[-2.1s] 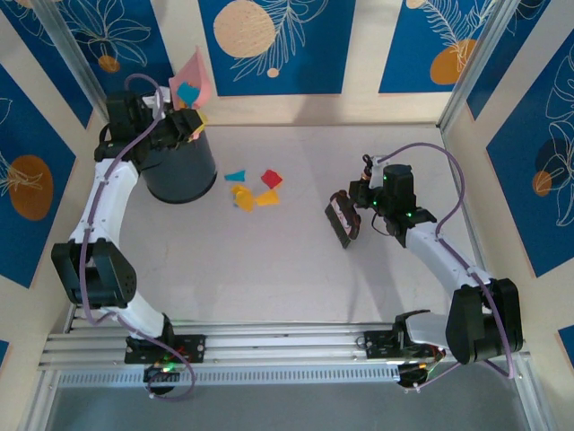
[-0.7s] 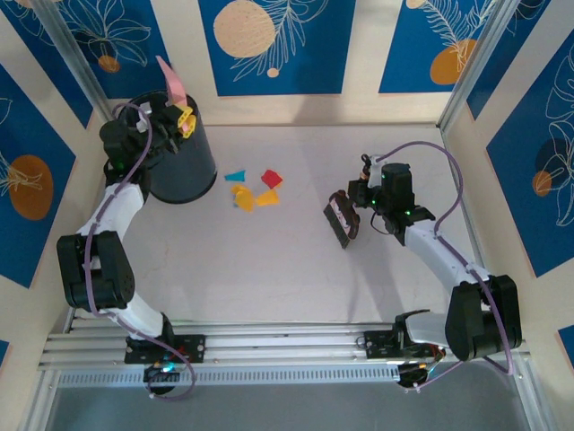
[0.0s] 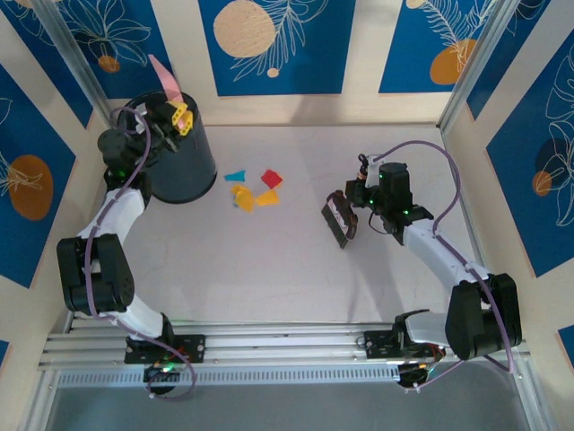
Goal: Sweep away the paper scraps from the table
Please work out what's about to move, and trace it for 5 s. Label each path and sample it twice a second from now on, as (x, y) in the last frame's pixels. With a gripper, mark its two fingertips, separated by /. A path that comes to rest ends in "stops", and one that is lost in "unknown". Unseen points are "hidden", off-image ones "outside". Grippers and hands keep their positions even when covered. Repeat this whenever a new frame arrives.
pink dustpan: (170, 88) (184, 105) (197, 121) (205, 136) (205, 145) (206, 148) (212, 153) (225, 163) (238, 173) (250, 190) (268, 219)
brown hand brush: (343, 211) (326, 204) (308, 197) (283, 189) (256, 182) (250, 181) (262, 182) (286, 182) (309, 183) (327, 177) (361, 174)
tapered blue paper scrap: (236, 176) (236, 176) (236, 176) (236, 176) (236, 176) hidden hidden hidden hidden (311, 181) (311, 181)
red paper scrap: (272, 179) (272, 179) (272, 179) (272, 179) (272, 179) (272, 179) (279, 180) (298, 183) (317, 186) (325, 188) (325, 188)
yellow paper scrap: (267, 198) (267, 198) (267, 198) (267, 198) (267, 198) (267, 198) (274, 200) (291, 204) (308, 208) (315, 209) (315, 209)
large yellow paper scrap: (243, 198) (243, 198) (243, 198) (243, 198) (243, 198) (244, 198) (254, 199) (276, 202) (298, 204) (307, 205) (307, 205)
robot's left gripper: (189, 112)/(185, 106) (190, 118)/(190, 112) (205, 153)/(210, 151) (204, 177)/(211, 178) (198, 182)/(205, 183) (198, 185)/(205, 186) (202, 187)/(209, 188) (217, 195)/(223, 197) (226, 207)/(233, 209) (229, 219)/(235, 221) (243, 243)/(248, 246)
robot's right gripper: (349, 184)/(355, 183) (347, 184)/(353, 184) (334, 175)/(339, 176) (296, 154)/(300, 156) (272, 151)/(276, 154) (267, 154)/(271, 157) (290, 154)/(294, 157) (331, 162)/(335, 166) (342, 163)/(346, 168) (352, 154)/(356, 158) (376, 150)/(382, 152)

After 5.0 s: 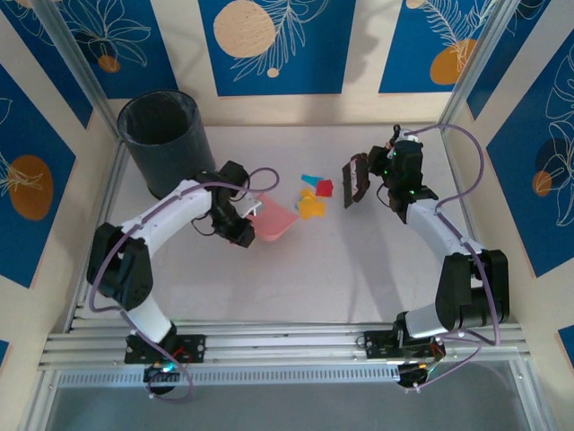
pink dustpan: (268, 219) (282, 233) (284, 234) (288, 230) (291, 226) stops
brown hand brush: (361, 174) (369, 162) (350, 158) (336, 163) (323, 170) (317, 179) (315, 188) (320, 182) (328, 176) (321, 177) (305, 182)
tapered blue paper scrap: (311, 181) (311, 181) (311, 181) (311, 181) (308, 183) (301, 190) (294, 198) stops
red paper scrap: (325, 188) (325, 188) (325, 188) (325, 188) (319, 196) (313, 206) (308, 213) stops
yellow paper scrap: (315, 209) (315, 209) (315, 209) (315, 209) (312, 211) (305, 217) (298, 223) stops
large yellow paper scrap: (307, 205) (307, 205) (307, 205) (307, 205) (305, 206) (298, 211) (291, 218) stops
robot's left gripper: (243, 243)/(248, 245) (254, 251)/(259, 254) (258, 251)/(263, 254) (263, 246)/(269, 249) (266, 242)/(272, 245) stops
robot's right gripper: (375, 150)/(382, 152) (371, 138)/(378, 138) (347, 136)/(353, 134) (330, 143)/(336, 140) (314, 154)/(320, 150) (307, 163)/(313, 159) (308, 173)/(313, 169) (313, 162)/(320, 158) (325, 156)/(331, 153) (316, 155)/(322, 151) (298, 164)/(303, 160)

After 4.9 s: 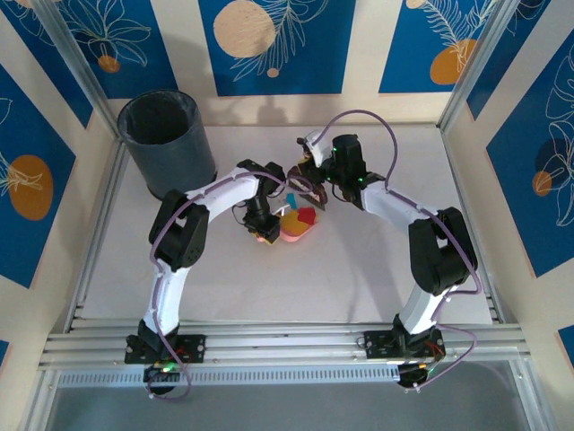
brown hand brush: (306, 181) (302, 187) (309, 186) (319, 181) (311, 186) (302, 190) (304, 192) (307, 191) (313, 189) (311, 192) (309, 195)
robot's right gripper: (300, 163)/(305, 159) (295, 169)/(299, 165) (304, 165)/(309, 161) (314, 160)/(320, 157) (303, 167)/(309, 164) (297, 171)/(303, 168) (299, 172)/(305, 169) (305, 168)/(311, 165) (310, 166)/(316, 163) (306, 170)/(312, 167) (303, 173)/(308, 170)

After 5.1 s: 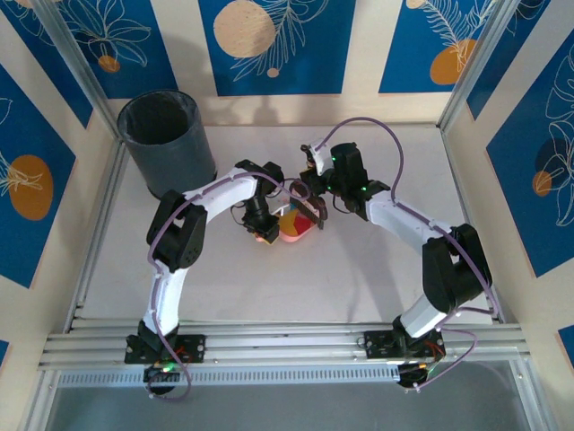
pink dustpan: (289, 223) (290, 212) (290, 202) (286, 180) (270, 151) (249, 123) (219, 100) (195, 93) (183, 95) stops
brown hand brush: (309, 196) (322, 194) (335, 192) (338, 193) (337, 196) (335, 198) (335, 200) stops
tapered blue paper scrap: (291, 207) (292, 197) (292, 186) (286, 163) (268, 134) (241, 108) (205, 92) (179, 92) (168, 100) (164, 104) (163, 107)
red paper scrap: (302, 224) (304, 213) (306, 203) (301, 180) (285, 149) (260, 115) (227, 89) (199, 83) (182, 89) (176, 93) (176, 97)
yellow paper scrap: (291, 228) (292, 219) (293, 210) (289, 189) (275, 161) (254, 131) (225, 105) (200, 97) (185, 99) (181, 99) (179, 103)
large yellow paper scrap: (288, 221) (288, 212) (289, 203) (284, 180) (268, 151) (244, 123) (212, 103) (188, 100) (177, 105) stops
robot's left gripper: (264, 240)/(269, 243) (264, 240)/(269, 243) (266, 226)/(271, 229) (263, 208)/(269, 211) (251, 180)/(257, 183) (234, 154)/(240, 155) (216, 136)/(222, 135) (202, 131)/(207, 128) (194, 130)/(197, 125) (197, 129)/(198, 123) (198, 126)/(197, 120)
robot's right gripper: (303, 173)/(308, 170) (314, 169)/(320, 167) (338, 166)/(345, 164) (343, 168)/(350, 167) (341, 170)/(347, 169) (339, 172)/(346, 170) (339, 173)/(346, 172) stops

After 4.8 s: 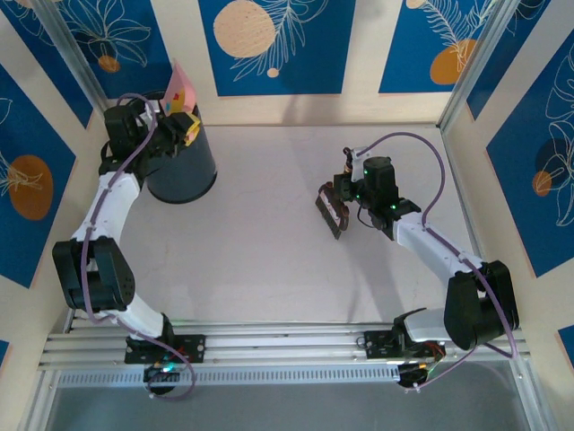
pink dustpan: (180, 96) (178, 95) (177, 94) (176, 93) (176, 93) (177, 93) (191, 106) (214, 127) (237, 148) (261, 168) (285, 188)
brown hand brush: (335, 203) (335, 204) (335, 204) (335, 205) (335, 205) (335, 205) (335, 205) (336, 205) (338, 205) (345, 205) (352, 205)
robot's left gripper: (197, 127)/(198, 121) (197, 123)/(196, 117) (196, 119)/(193, 113) (193, 116)/(188, 110) (190, 111)/(185, 106) (193, 116)/(189, 110) (196, 124)/(195, 118) (203, 154)/(207, 151) (226, 182)/(232, 183) (248, 197)/(254, 200) (267, 211)/(272, 214)
robot's right gripper: (338, 176)/(345, 175) (338, 177)/(345, 176) (338, 178)/(344, 177) (338, 178)/(344, 177) (337, 178)/(344, 177) (337, 178)/(344, 177) (338, 178)/(344, 176) (339, 177)/(346, 176) (342, 177)/(348, 176) (349, 176)/(356, 175) (357, 177)/(364, 177)

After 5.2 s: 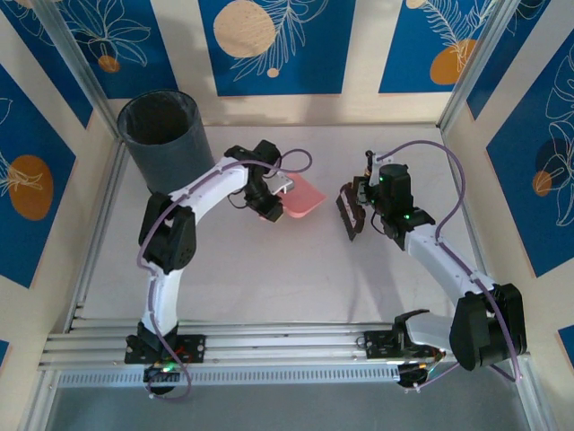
pink dustpan: (294, 197) (294, 202) (294, 208) stops
brown hand brush: (354, 205) (355, 204) (355, 204) (355, 204) (355, 204) (348, 198) (328, 186) (314, 187) (303, 194) (298, 198) (298, 200)
robot's left gripper: (272, 216)/(276, 220) (274, 223)/(278, 226) (271, 226)/(276, 229) (270, 226)/(275, 230) (268, 224)/(275, 230) (262, 215)/(276, 227) (248, 209)/(266, 219) (230, 204)/(252, 211) (226, 204)/(248, 210) (222, 205)/(245, 211) (220, 207)/(243, 213)
robot's right gripper: (359, 178)/(366, 178) (360, 177)/(367, 177) (361, 177)/(368, 177) (361, 177)/(368, 177) (361, 177)/(368, 177) (352, 173)/(359, 172) (325, 165)/(331, 162) (303, 167)/(308, 162) (292, 181)/(296, 175) (286, 194)/(290, 188) (282, 205)/(288, 196)

